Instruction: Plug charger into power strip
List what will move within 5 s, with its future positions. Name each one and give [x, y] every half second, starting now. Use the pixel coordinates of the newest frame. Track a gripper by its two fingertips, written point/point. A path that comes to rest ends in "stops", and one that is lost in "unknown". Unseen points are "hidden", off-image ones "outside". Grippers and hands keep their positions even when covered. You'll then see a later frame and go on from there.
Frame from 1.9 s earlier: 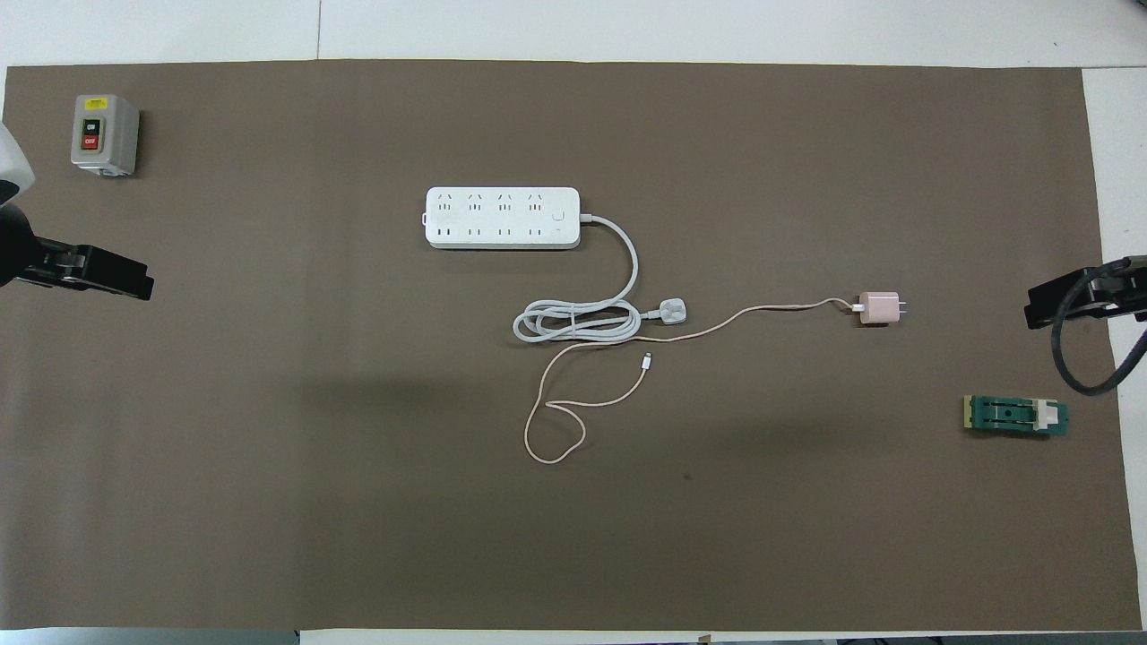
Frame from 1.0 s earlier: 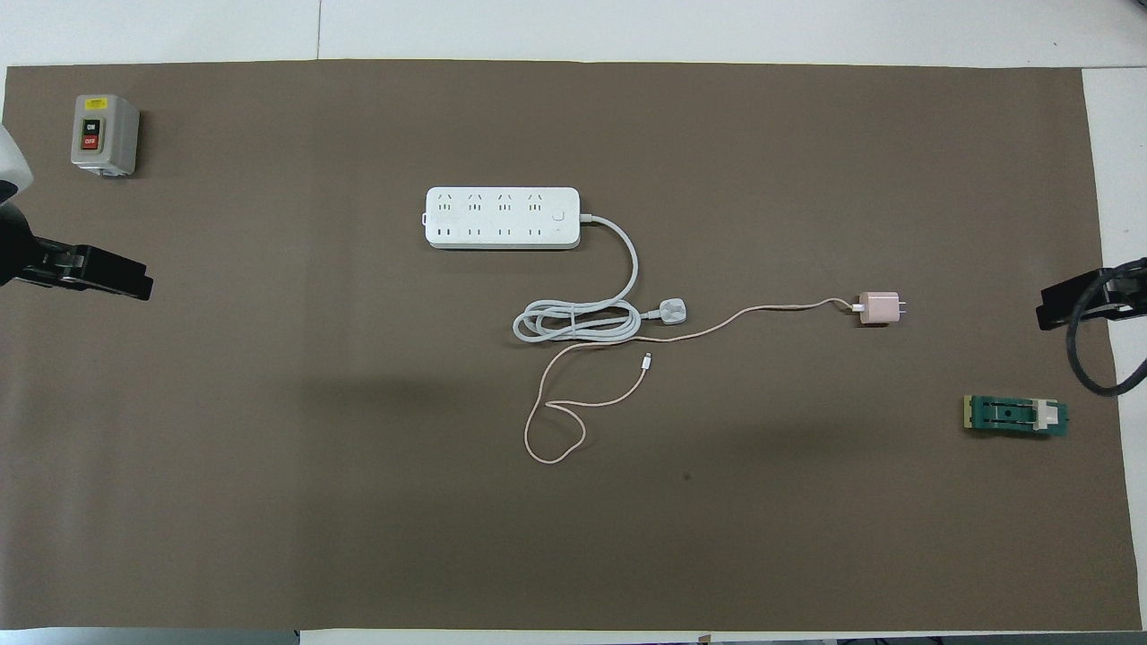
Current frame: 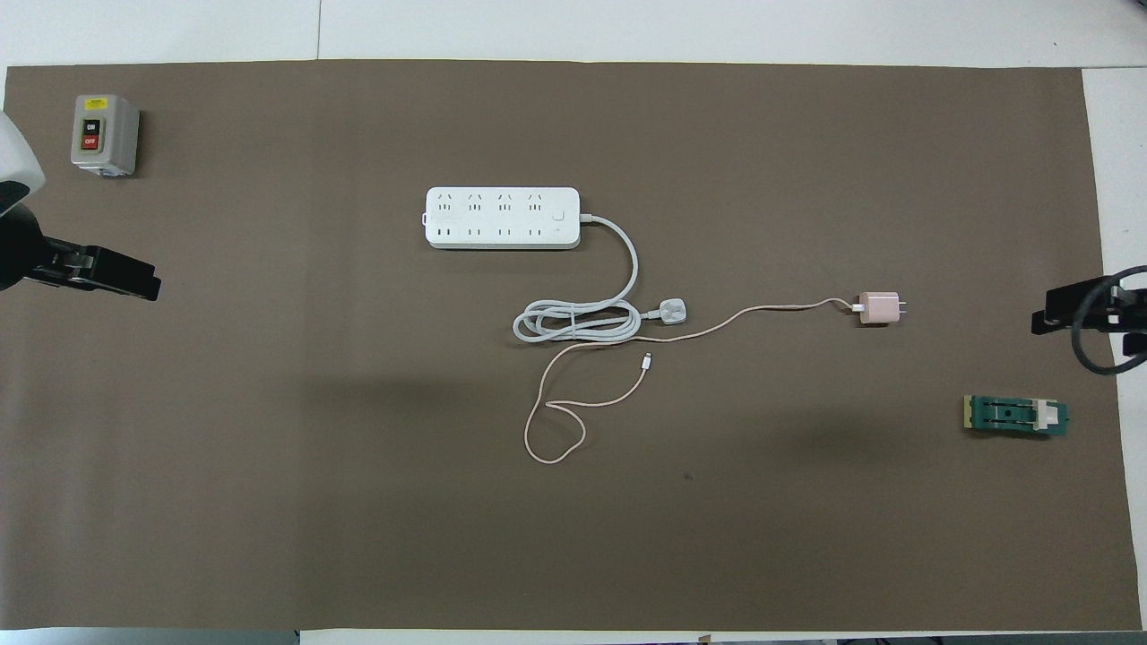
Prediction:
pink charger: [880, 308] [880, 308] [880, 308] [880, 308] [880, 308] [880, 309] [881, 314] [878, 313] [847, 282] [761, 242] [641, 218]
robot's left gripper: [147, 288]/[56, 276] [148, 288]/[57, 276] [148, 288]/[57, 276] [148, 288]/[57, 275] [160, 282]/[72, 270] [253, 262]/[177, 248] [331, 240]/[269, 238] [354, 232]/[304, 242] [367, 193]/[359, 220] [400, 163]/[417, 195] [430, 170]/[454, 201]
robot's right gripper: [1127, 342]/[1040, 323] [995, 342]/[947, 285] [935, 342]/[912, 278] [901, 344]/[889, 280] [890, 345]/[880, 284] [884, 342]/[875, 285] [879, 341]/[872, 299] [874, 335]/[869, 301] [827, 288]/[820, 253] [749, 260]/[740, 223] [632, 241]/[625, 200]

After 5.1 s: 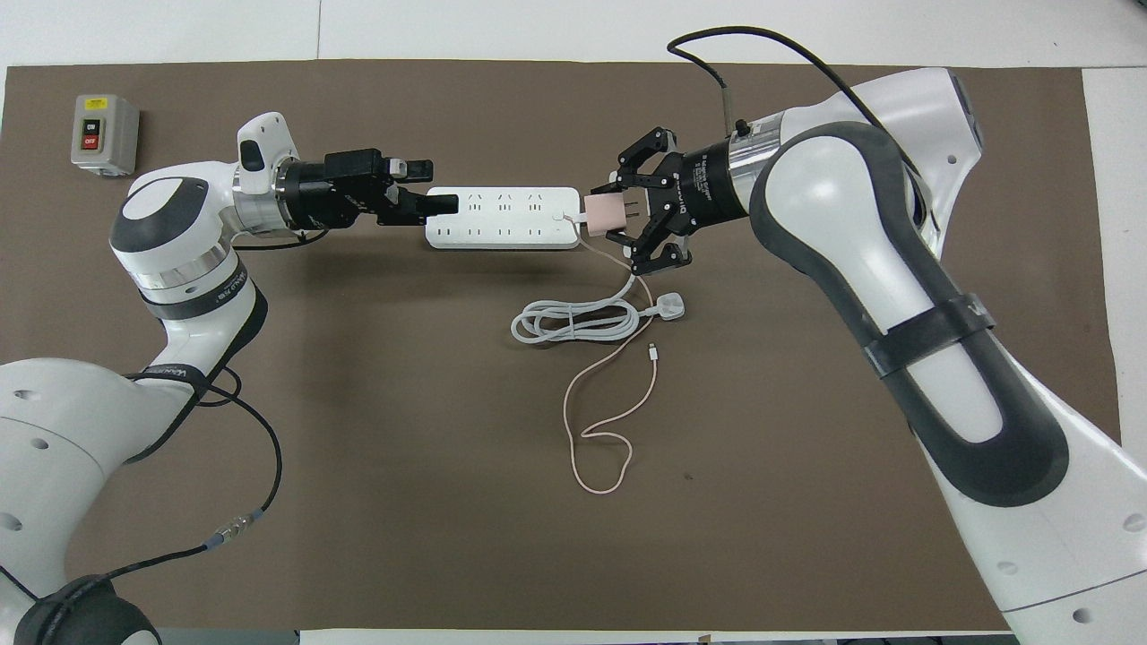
pink charger: [606, 213] [532, 223] [488, 231] [471, 201] stops
robot's left gripper: [429, 169]/[453, 200] [425, 173]/[450, 198] [425, 170]/[446, 192] [423, 169]/[444, 191] [432, 172]/[451, 193] [438, 182]/[456, 203] [438, 188]/[454, 209] [436, 186]/[449, 212] [435, 186]/[445, 212] [437, 184]/[445, 210] [452, 191]/[455, 202]
robot's right gripper: [605, 239]/[599, 197] [530, 252]/[526, 208] [480, 254]/[477, 211] [463, 222]/[462, 180] stops

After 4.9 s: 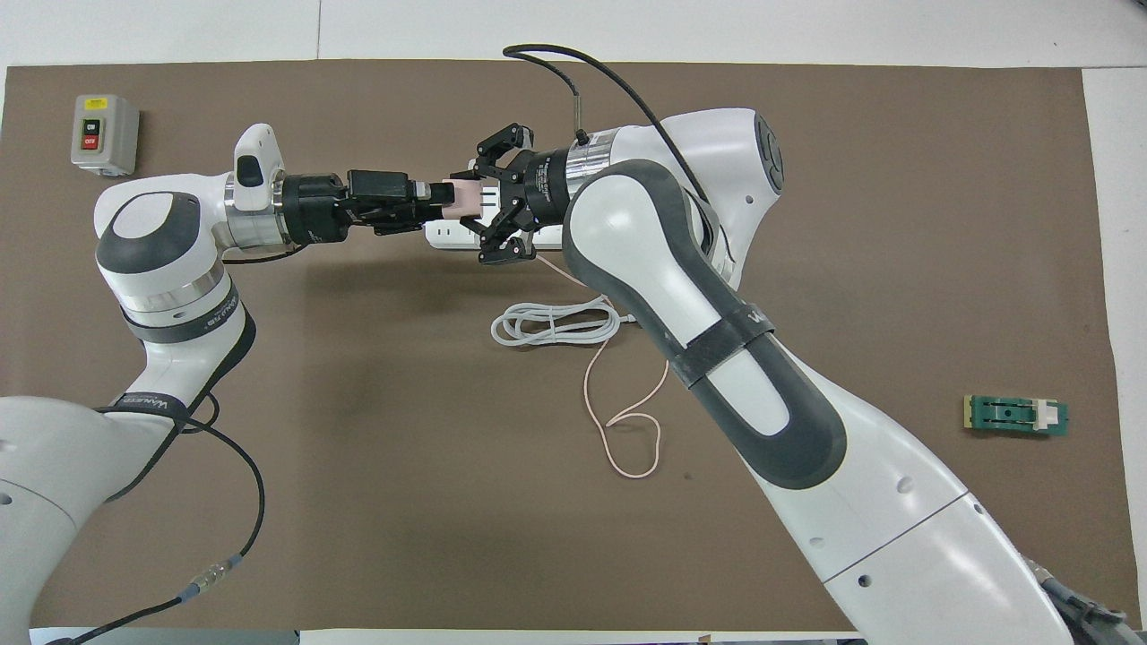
pink charger: [462, 199] [462, 199] [439, 194] [306, 226] [182, 252] [147, 256] [183, 240] [327, 186] [407, 202] [422, 206] [429, 205]
robot's left gripper: [449, 189]/[453, 205] [453, 190]/[455, 199] [414, 188]/[411, 199] [275, 225]/[266, 236] [185, 247]/[171, 255] [151, 248]/[128, 262] [154, 222]/[130, 243] [337, 163]/[332, 192] [413, 190]/[415, 213] stops
robot's right gripper: [458, 224]/[457, 182] [458, 222]/[457, 180] [454, 229]/[453, 168] [496, 217]/[497, 141] [592, 212]/[584, 133] [701, 236]/[676, 157] [828, 265]/[773, 203] [956, 259]/[881, 231] [1023, 245]/[941, 241] [1088, 236]/[996, 246] outside/[1052, 278]

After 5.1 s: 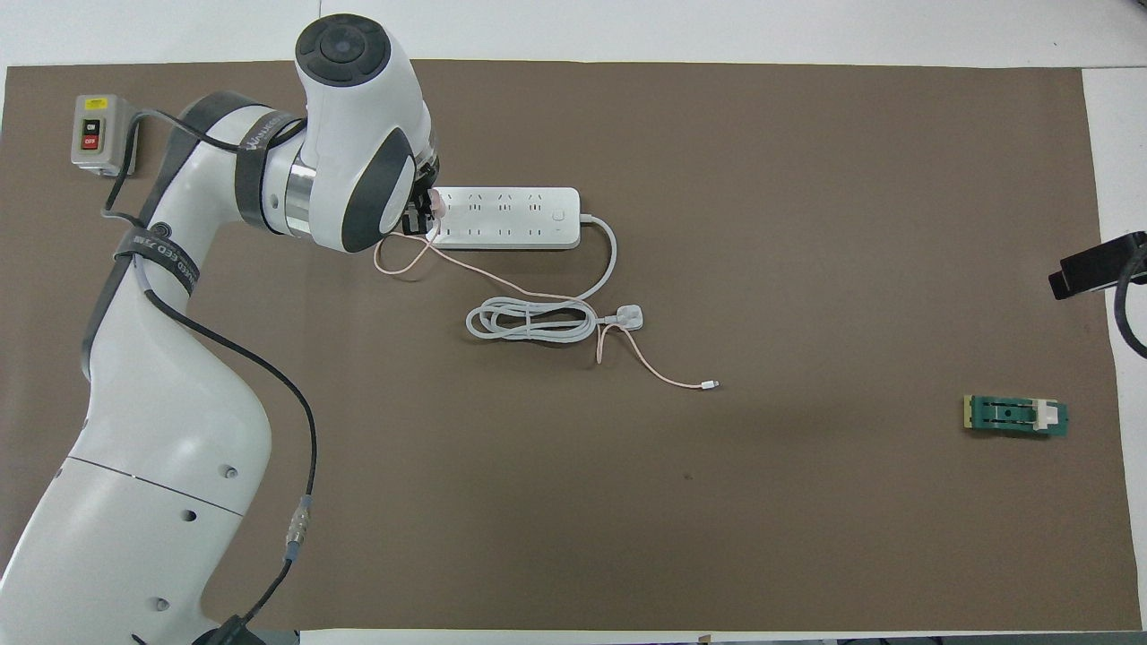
robot's left gripper: [422, 191]/[424, 214] [427, 190]/[425, 213] [412, 185]/[407, 208] [413, 187]/[408, 210] [421, 191]/[415, 214] [428, 202]/[421, 224] stops
robot's right gripper: outside/[1059, 283] outside/[1066, 317] outside/[1063, 332] outside/[1071, 312] outside/[1074, 312] outside/[1077, 312] outside/[1076, 310] stops

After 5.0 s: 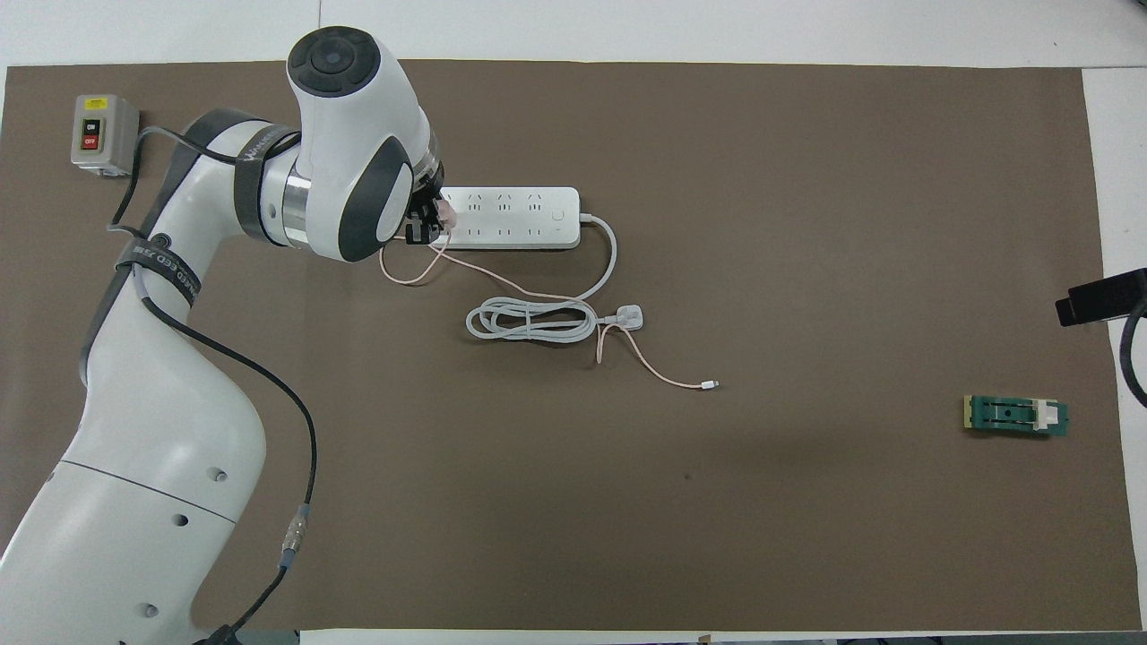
robot's left gripper: [435, 201]/[435, 223] [435, 200]/[437, 223] [435, 200]/[437, 223] [434, 201]/[436, 224] [434, 205]/[435, 228] [438, 214]/[438, 237] [438, 215]/[438, 237] [439, 215]/[439, 238] [416, 179]/[416, 244] [313, 168]/[267, 235] [178, 217]/[90, 253]

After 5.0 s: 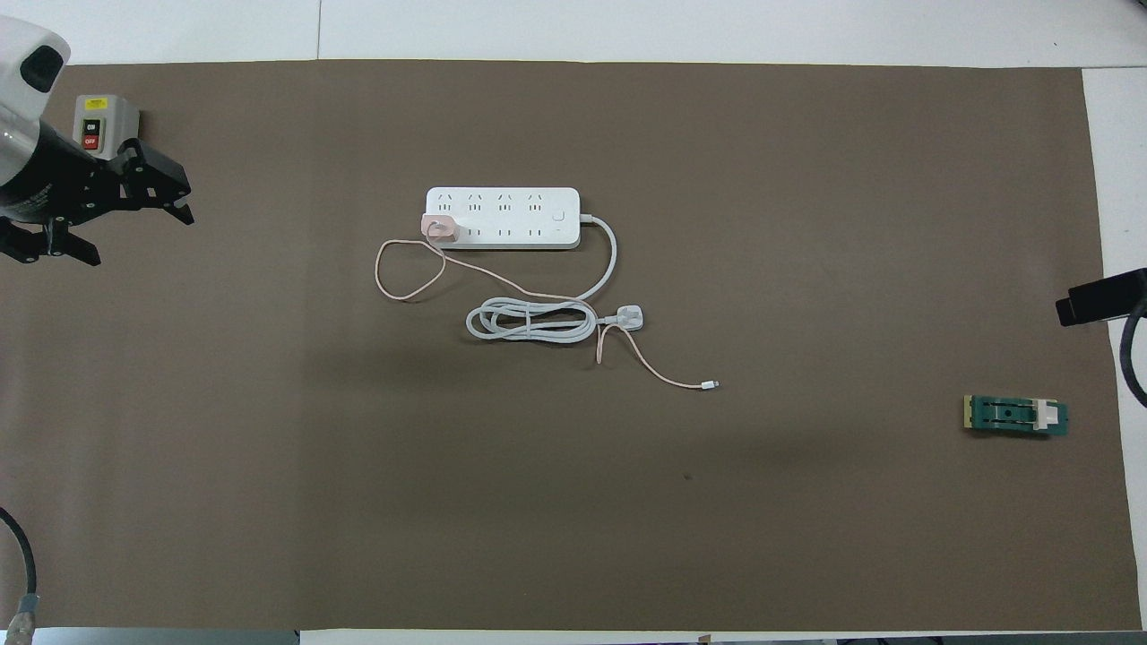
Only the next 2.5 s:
robot's left gripper: [177, 218]/[89, 252] [149, 237]/[56, 244] [77, 249]/outside [64, 287]/outside [95, 310]/outside [95, 316]/outside

